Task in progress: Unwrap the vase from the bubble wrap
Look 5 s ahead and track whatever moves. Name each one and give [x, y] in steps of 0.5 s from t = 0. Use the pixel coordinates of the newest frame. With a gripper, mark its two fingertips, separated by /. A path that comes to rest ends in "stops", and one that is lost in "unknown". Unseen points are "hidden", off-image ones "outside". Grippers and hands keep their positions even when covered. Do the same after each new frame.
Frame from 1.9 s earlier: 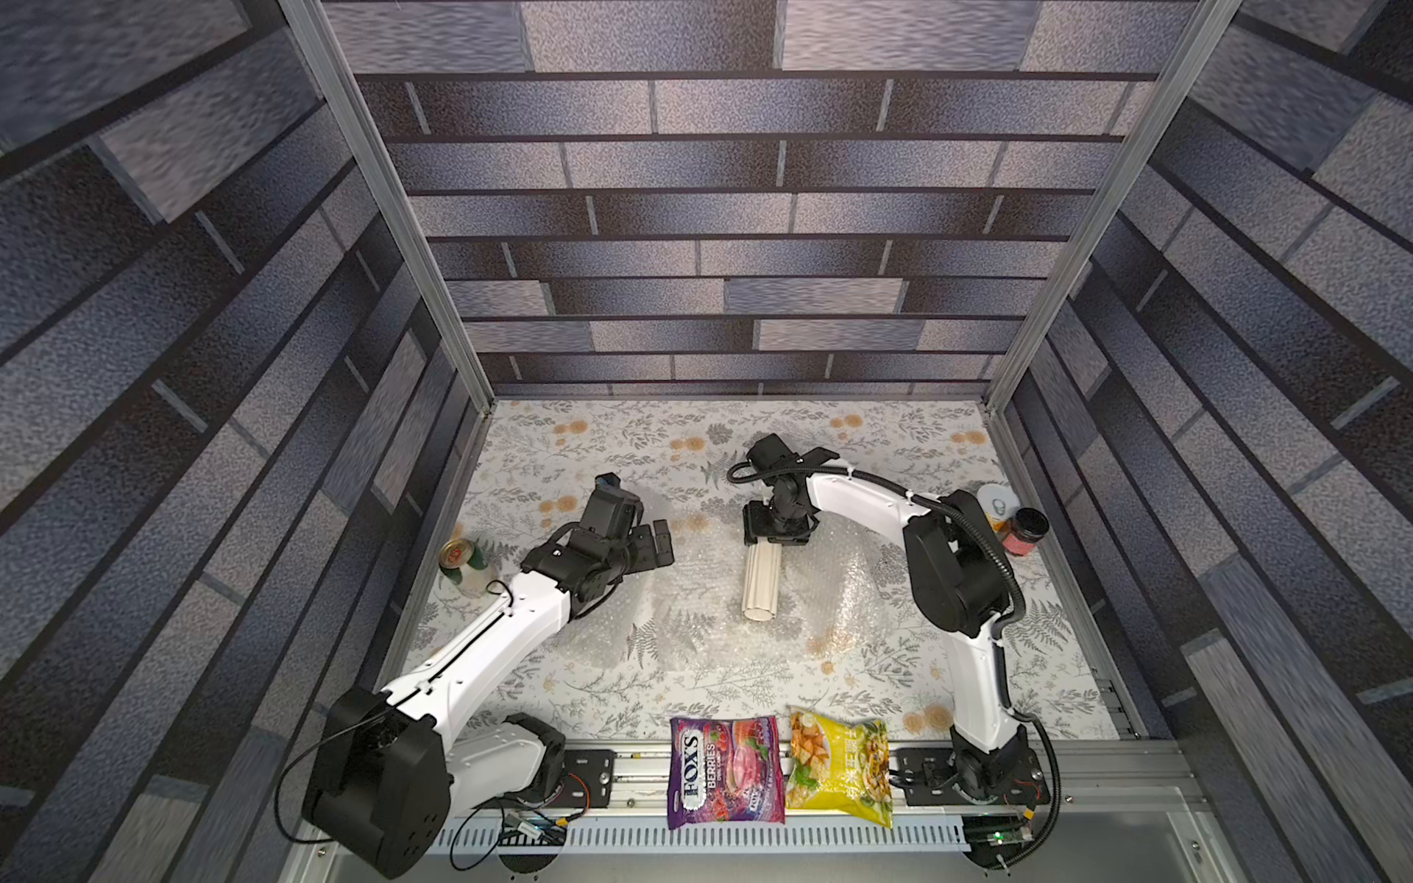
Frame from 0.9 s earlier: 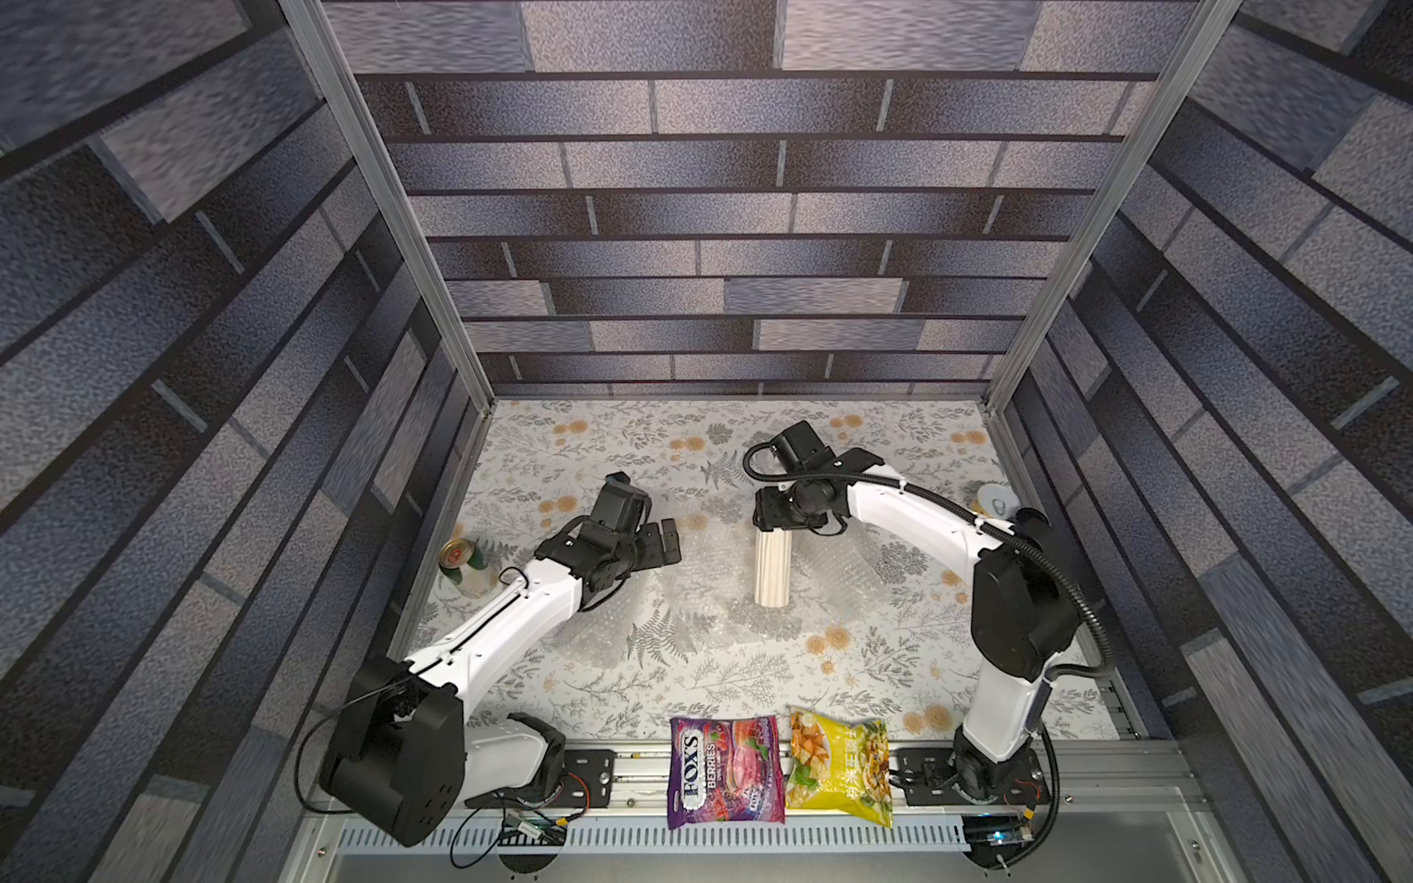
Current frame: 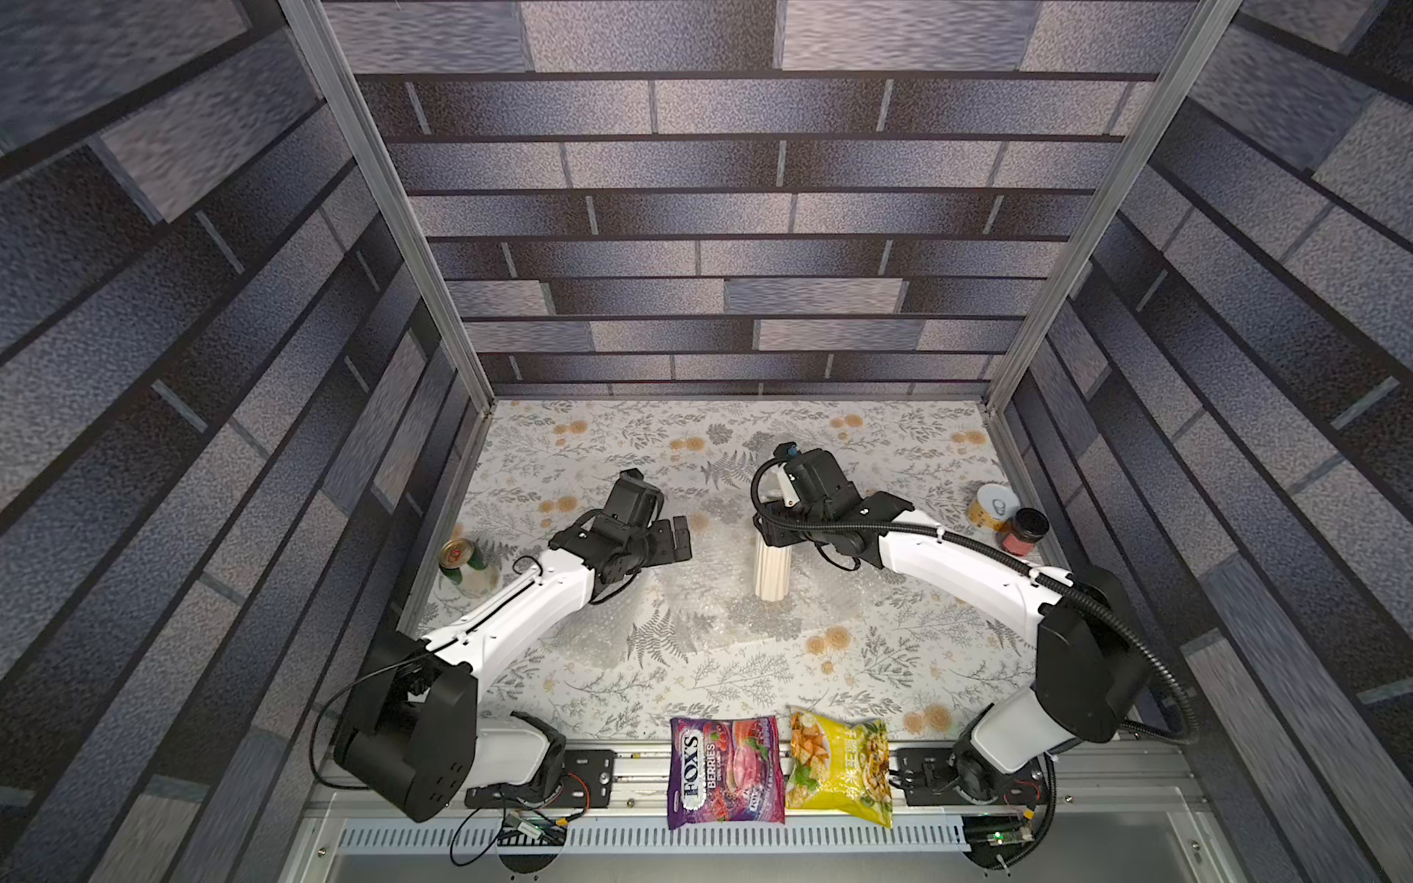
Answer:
white ribbed vase: [773, 558] [763, 544] [736, 494] [703, 452] [688, 437] stops
robot's left gripper: [635, 545]/[688, 536] [637, 542]/[690, 533] [632, 533]/[684, 522] [613, 519]/[665, 504] [609, 517]/[660, 501] [607, 518]/[658, 502] [606, 519]/[657, 502] [605, 520]/[656, 504] [604, 523]/[655, 506] [600, 528]/[652, 511] [595, 538]/[647, 520]
robot's right gripper: [755, 521]/[784, 514] [751, 522]/[781, 511] [718, 471]/[748, 457] [676, 422]/[704, 409] [670, 404]/[697, 392] [665, 406]/[692, 395] [665, 411]/[691, 400] [666, 415]/[692, 404] [664, 416]/[695, 403] [667, 417]/[701, 403] [725, 381]/[764, 370]

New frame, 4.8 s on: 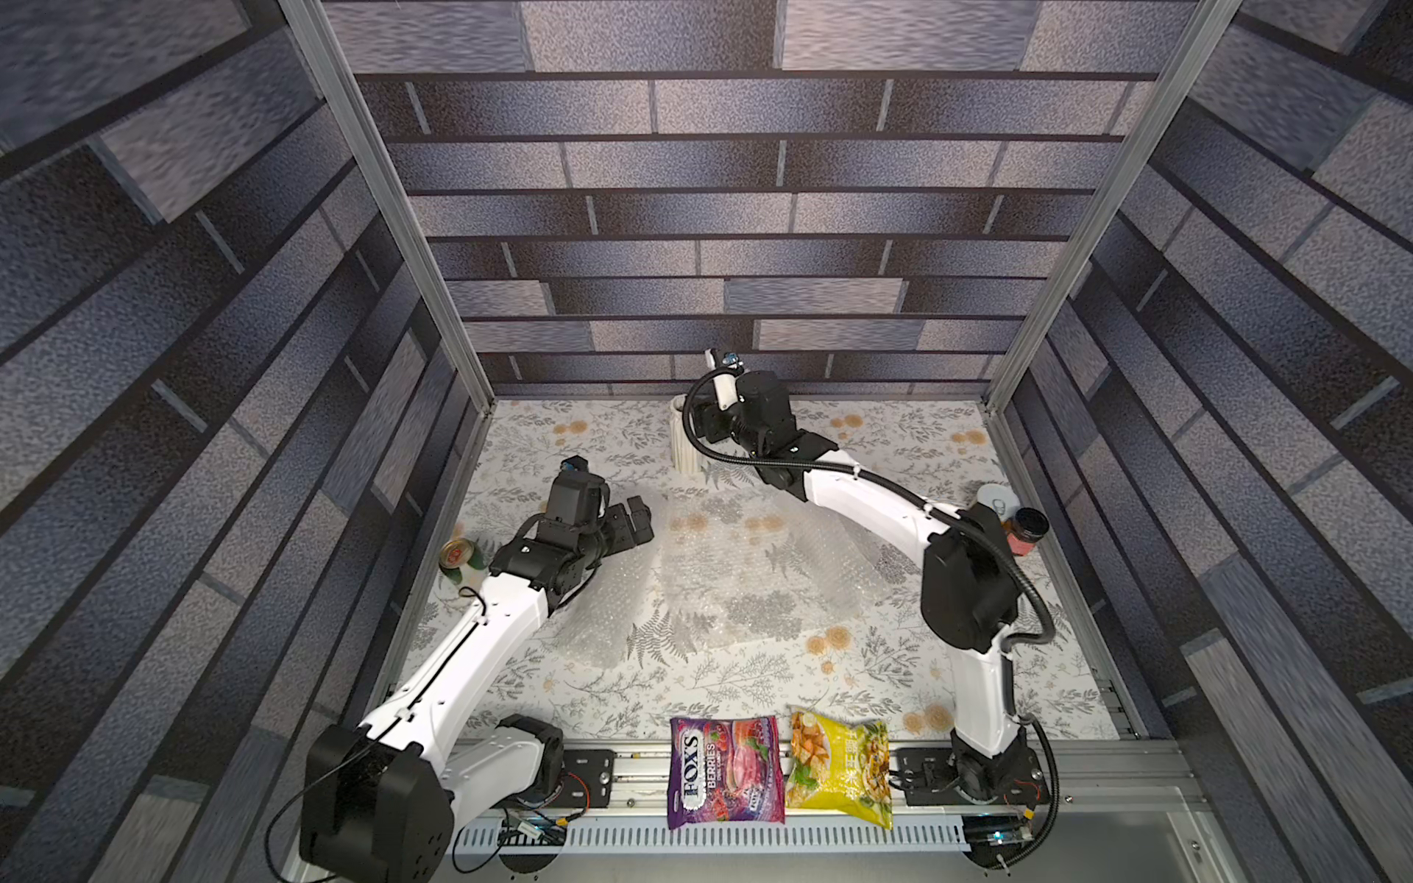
bubble wrap sheet: [828, 567] [828, 567] [828, 567] [832, 558] [853, 513] [884, 483] [933, 508] [943, 522] [931, 525] [910, 525] [905, 523]
robot's left gripper: [596, 531]/[648, 513] [596, 544]/[649, 526] [612, 551]/[666, 538] [618, 555]/[672, 543] [633, 550]/[687, 540] [651, 540]/[705, 532] [662, 535]/[715, 529] [663, 533]/[717, 527] [663, 530]/[717, 523] stops
robot's right gripper: [691, 395]/[729, 382] [790, 459]/[828, 446] [837, 533]/[873, 524] [826, 533]/[839, 530] [868, 489]/[869, 489] [1002, 438]/[1003, 438] [1015, 447]/[1016, 447] [955, 460]/[994, 455] [843, 472]/[877, 467] [843, 478]/[876, 476] [808, 493]/[836, 495]

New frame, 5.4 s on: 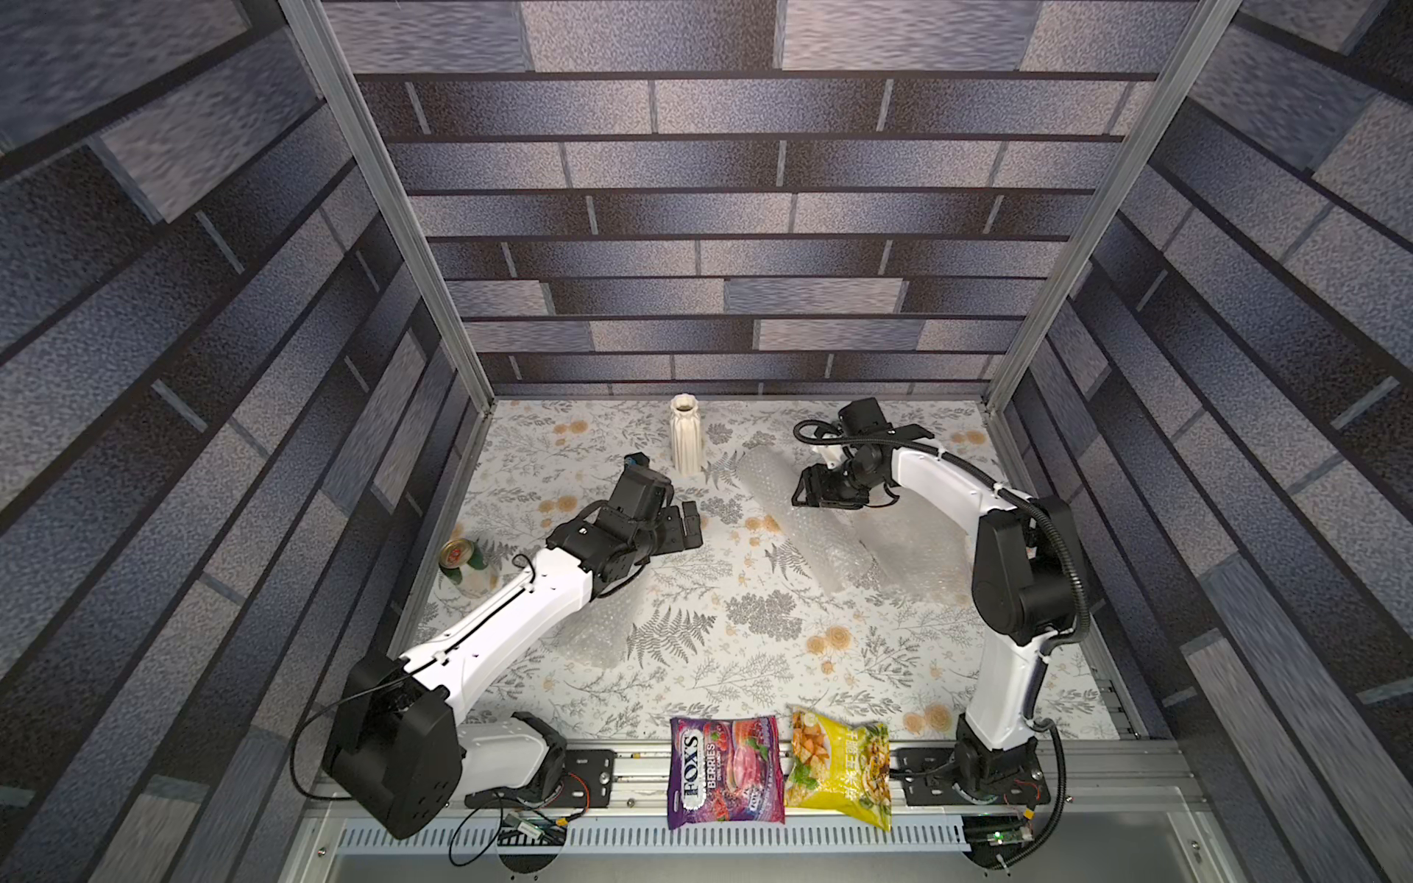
bubble wrap sheet: [801, 517] [779, 539] [773, 545] [775, 543] [751, 556] stops
clear glass vase: [806, 523] [784, 545] [777, 552] [779, 550] [754, 563] stops
robot's left gripper: [645, 530]/[699, 521] [645, 532]/[699, 522] [651, 533]/[701, 523] [660, 541]/[712, 533] [661, 542]/[710, 533] [668, 547]/[713, 540] [696, 555]/[727, 551] stops
robot's right gripper: [792, 504]/[819, 505] [758, 536]/[782, 538] [748, 544]/[773, 541] [775, 551]/[806, 549] [749, 569]/[774, 571] [761, 541]/[785, 539] [765, 550]/[776, 549] [755, 547]/[766, 545] [755, 555]/[766, 554] [758, 555]/[764, 553] [766, 560]/[769, 559]

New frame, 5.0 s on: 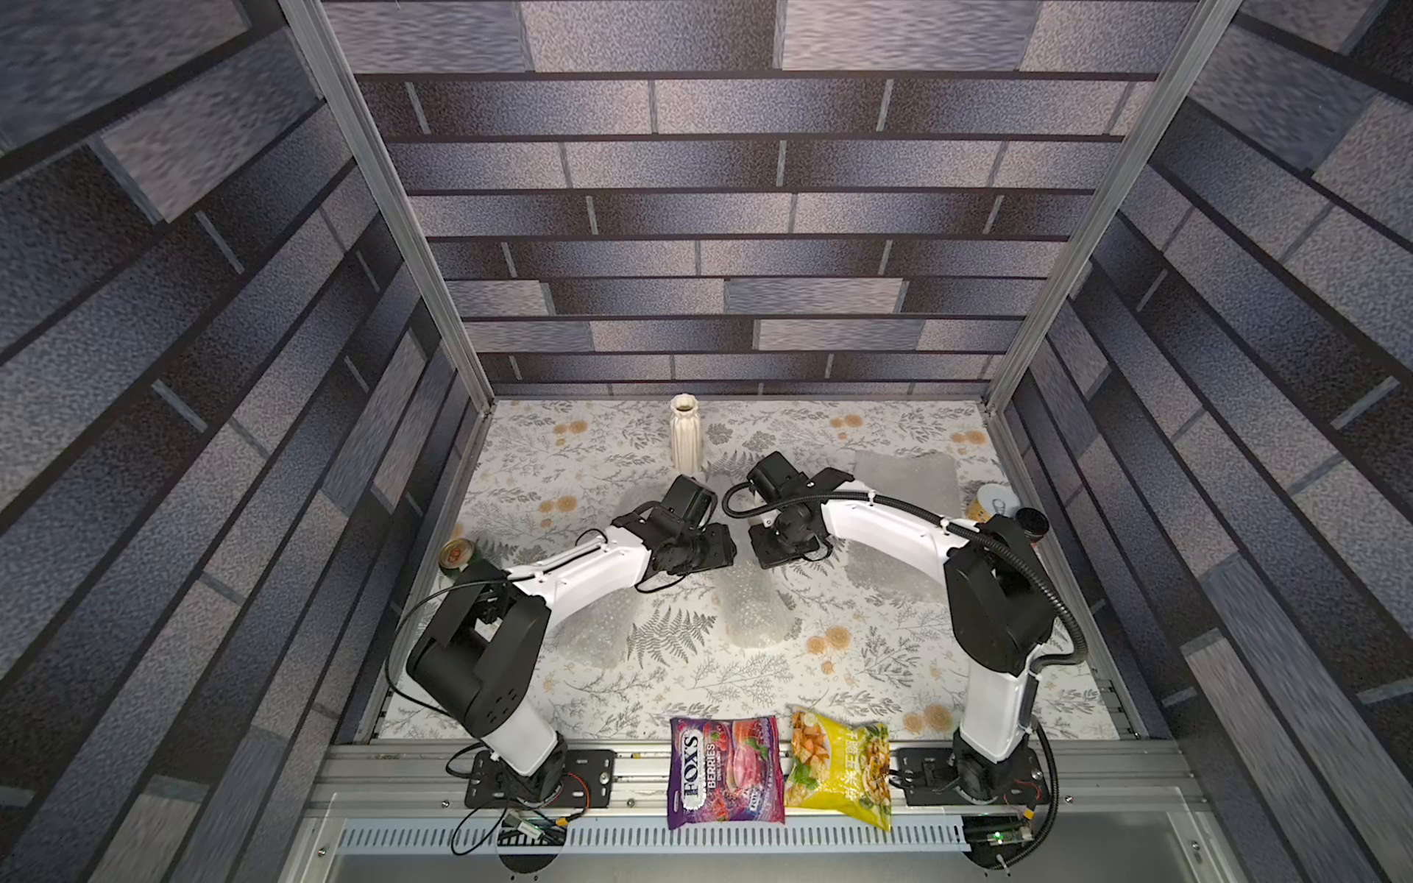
robot's right gripper: [766, 560]/[769, 559] [772, 557]/[774, 557] [756, 542]/[764, 540] [746, 538]/[757, 535] [738, 526]/[750, 523] [743, 525]/[750, 522] [745, 522]/[748, 521] [773, 517]/[776, 517] [770, 525]/[785, 523] [777, 562]/[794, 561] [774, 571]/[775, 572]

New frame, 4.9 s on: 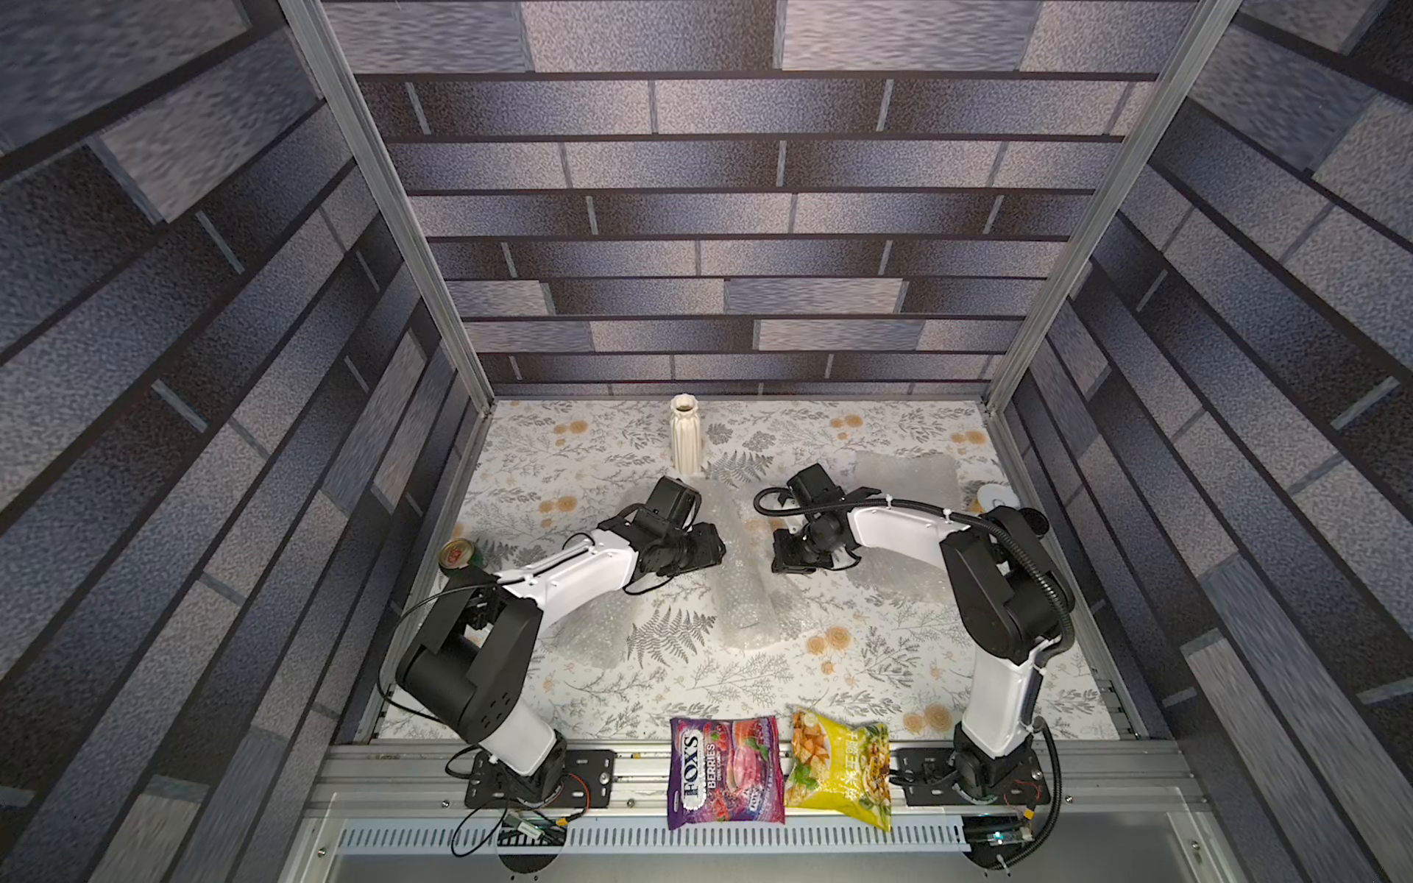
bubble wrap sheet: [744, 561] [755, 561] [788, 556] [831, 554] [859, 554] [878, 552] [887, 548] [888, 547] [890, 550] [888, 561] [888, 563]
clear glass vase: [740, 567] [751, 567] [782, 563] [807, 557] [819, 554] [825, 554] [822, 552] [801, 547] [808, 547] [823, 550] [830, 552]
robot's left gripper: [696, 558]/[723, 551] [704, 559]/[733, 553] [740, 542]/[768, 539] [777, 537]/[805, 535] [773, 544]/[801, 543] [774, 547]/[802, 546] [780, 538]/[809, 537] [776, 549]/[805, 547] [786, 551]/[814, 549] [805, 560]/[834, 558] [774, 516]/[813, 518]
robot's right gripper: [773, 570]/[777, 571] [787, 561]/[788, 561] [821, 548]/[822, 548] [868, 547]/[869, 547] [900, 539]/[901, 539] [931, 537]/[932, 537] [952, 519]/[953, 519] [974, 518]/[975, 518] [971, 516]/[987, 518] [948, 486]/[984, 495] [853, 513]/[885, 523]

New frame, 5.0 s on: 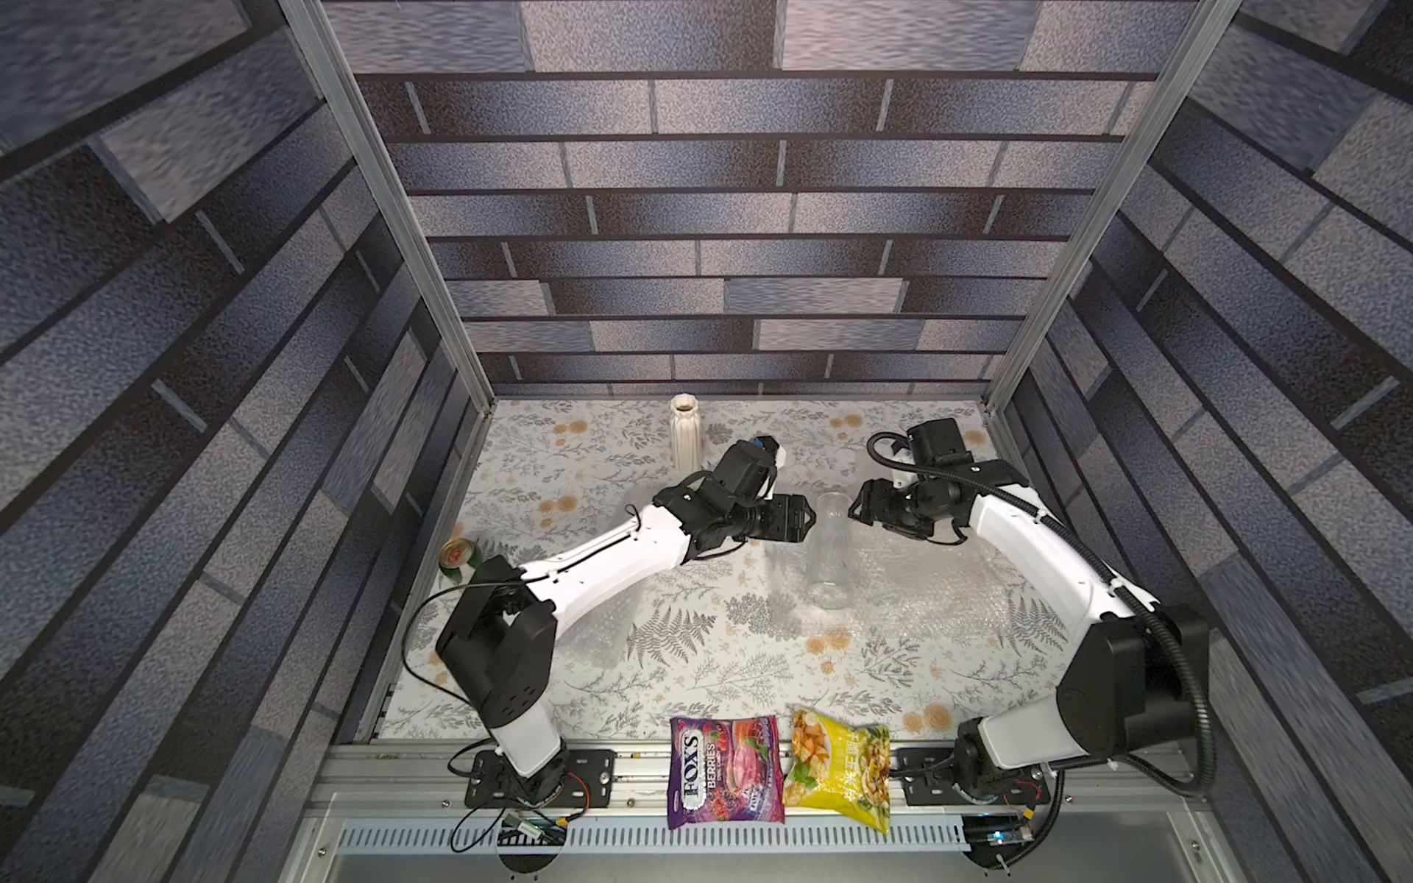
clear glass vase: [830, 552] [830, 552] [830, 552] [831, 553] [839, 558] [850, 562] [846, 556] [811, 538] [768, 502] [737, 475] [722, 461]
robot's left gripper: [774, 516]/[813, 518] [711, 525]/[752, 526] [699, 529]/[740, 529] [703, 528]/[743, 528] [708, 536]/[747, 535] [712, 532]/[751, 531] [715, 532]/[753, 531] [684, 513]/[722, 506] [645, 513]/[683, 501] [630, 515]/[667, 501] [624, 516]/[661, 501]
robot's right gripper: [853, 513]/[885, 523] [824, 517]/[860, 528] [817, 507]/[852, 516] [816, 511]/[848, 519] [821, 504]/[853, 512] [834, 509]/[868, 516] [832, 504]/[867, 508] [797, 477]/[833, 474] [742, 468]/[776, 460] [710, 436]/[743, 426] [700, 424]/[733, 412]

